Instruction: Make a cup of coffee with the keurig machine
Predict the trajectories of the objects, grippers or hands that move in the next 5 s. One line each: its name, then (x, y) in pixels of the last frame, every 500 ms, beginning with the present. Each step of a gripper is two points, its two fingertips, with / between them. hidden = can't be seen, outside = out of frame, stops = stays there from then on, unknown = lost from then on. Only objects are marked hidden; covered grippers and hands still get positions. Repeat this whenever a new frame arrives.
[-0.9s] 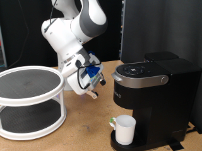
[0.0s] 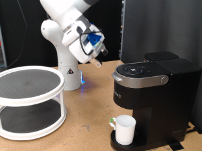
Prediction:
gripper: (100, 80)/(106, 70) (101, 59)/(107, 49) (101, 37)/(106, 29) (106, 36)/(108, 30) (119, 34)/(120, 29) (122, 35)/(118, 30) (135, 36)/(127, 31) (142, 38)/(133, 33) (146, 41)/(135, 35) (146, 40)/(136, 34) (143, 45)/(131, 39)

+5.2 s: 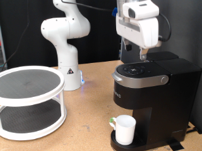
gripper: (143, 48)/(131, 42) (140, 61)/(130, 54) (136, 66)/(131, 62) (138, 65)/(138, 65) (135, 68)/(135, 68) (133, 70)/(133, 70) (133, 70)/(133, 70) (133, 70)/(133, 70) stops

